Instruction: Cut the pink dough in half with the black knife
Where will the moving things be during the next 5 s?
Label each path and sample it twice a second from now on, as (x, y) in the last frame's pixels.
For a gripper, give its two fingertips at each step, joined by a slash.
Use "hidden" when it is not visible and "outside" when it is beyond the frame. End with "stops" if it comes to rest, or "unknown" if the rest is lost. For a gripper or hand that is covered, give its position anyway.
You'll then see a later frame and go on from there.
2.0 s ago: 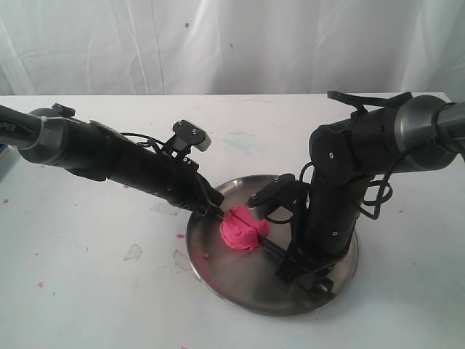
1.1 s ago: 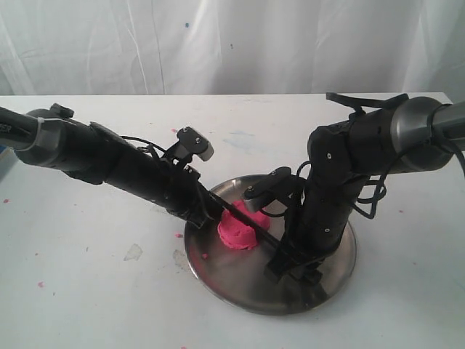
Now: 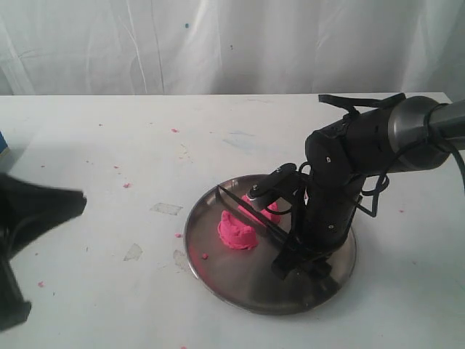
black knife: (272, 228) (272, 228) (272, 228) (273, 228) (273, 219) (273, 204) (273, 189) (279, 184) (288, 186) (293, 201) (298, 214)
pink dough half: (236, 232) (236, 232) (236, 232) (236, 232) (235, 233) (232, 236) (229, 238) stops
robot's left gripper: (80, 201)/(82, 204) (51, 204)/(54, 207) (52, 204)/(54, 206) (52, 204)/(55, 207) (52, 205)/(55, 207) (55, 208)/(57, 211) (55, 208)/(57, 211) (55, 208)/(57, 211) (61, 217)/(63, 220) stops
robot's right gripper: (306, 268)/(314, 260) (307, 267)/(315, 258) (307, 267)/(315, 258) (307, 267)/(315, 258) (305, 268)/(314, 259) (283, 284)/(292, 276) (281, 260)/(290, 253) (337, 212)/(349, 207) (327, 219)/(339, 220) (299, 236)/(309, 238) (307, 249)/(317, 250)

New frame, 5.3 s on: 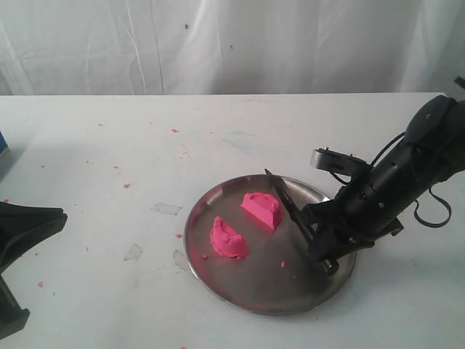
black knife: (301, 222) (307, 239) (308, 239) (310, 238) (314, 240) stops
robot's right gripper: (309, 258)/(319, 259) (319, 279)/(329, 279) (318, 276)/(331, 276) (319, 275)/(334, 275) (324, 231)/(349, 229) (433, 250)/(433, 250) outside outside outside outside outside

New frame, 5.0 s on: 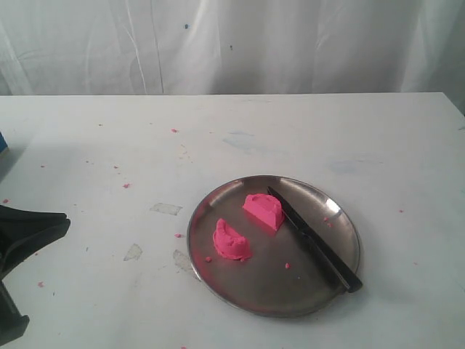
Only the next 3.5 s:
robot's left gripper: (64, 222)/(66, 225) (64, 222)/(66, 225) (39, 205)/(42, 207) outside outside outside outside outside

